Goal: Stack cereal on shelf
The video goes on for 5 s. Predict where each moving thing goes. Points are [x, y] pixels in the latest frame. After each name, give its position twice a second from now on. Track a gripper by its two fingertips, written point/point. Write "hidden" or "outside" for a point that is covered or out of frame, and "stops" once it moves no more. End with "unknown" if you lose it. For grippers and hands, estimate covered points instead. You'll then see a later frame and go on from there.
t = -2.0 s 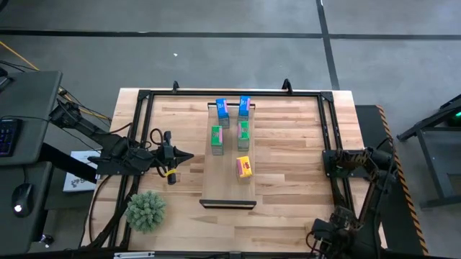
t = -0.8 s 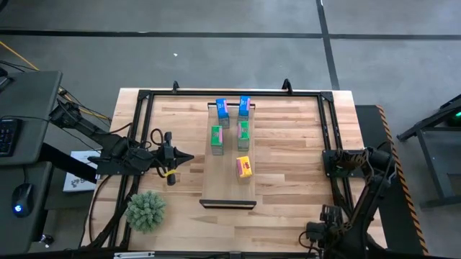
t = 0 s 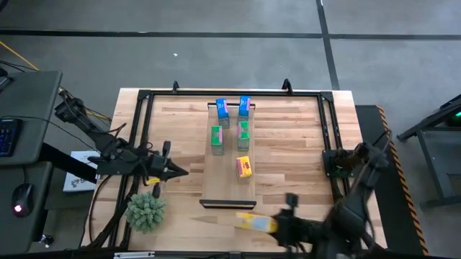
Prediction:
yellow cereal box: [256, 223] [227, 204] [218, 196] [218, 194] [214, 189] [217, 186] [222, 184] [224, 183] [223, 183] [223, 183] [219, 180]
robot's right gripper: [264, 227]/[265, 219] [226, 194]/[226, 186] [225, 193]/[226, 185] [225, 198]/[226, 190] [221, 192]/[222, 185] [225, 189]/[227, 182] [228, 188]/[229, 181] [229, 190]/[231, 182] [227, 188]/[231, 176] [219, 189]/[222, 176] [213, 182]/[216, 169]

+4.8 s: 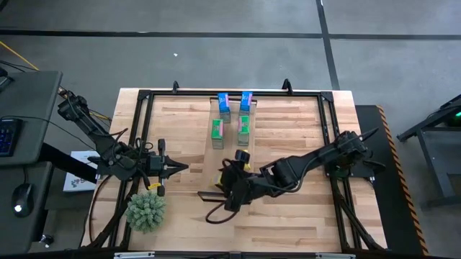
yellow cereal box: [224, 181] [211, 179] [212, 181] [212, 181] [212, 181] [212, 180] [214, 175] [216, 171] [217, 170] [217, 169] [219, 167]
robot's left gripper: [189, 167]/[189, 167] [189, 167]/[189, 167] [186, 171]/[186, 171] [183, 175]/[183, 175] [190, 197]/[190, 197] [210, 191]/[210, 191] [210, 178]/[210, 178] [212, 167]/[212, 167] [208, 164]/[208, 164] [206, 191]/[206, 191] [216, 179]/[216, 179]
robot's right gripper: [217, 185]/[220, 172] [209, 181]/[211, 167] [250, 166]/[252, 159] [283, 158]/[283, 158] [282, 150]/[282, 150] stops

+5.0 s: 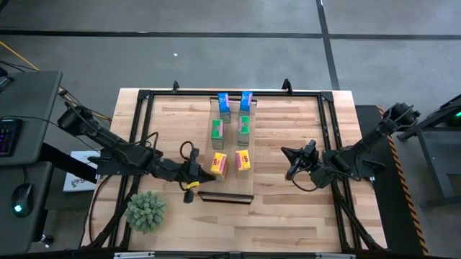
robot's left gripper: [216, 179]/[216, 179] [201, 175]/[201, 175] [191, 163]/[191, 163] [190, 156]/[190, 156] [181, 155]/[181, 155] stops
robot's right gripper: [281, 148]/[281, 148] [281, 148]/[281, 148] [282, 147]/[282, 147] [282, 147]/[282, 147] [287, 153]/[287, 153] [290, 141]/[290, 141] [288, 146]/[288, 146] [289, 146]/[289, 146] [291, 145]/[291, 145] [291, 135]/[291, 135] [291, 135]/[291, 135]

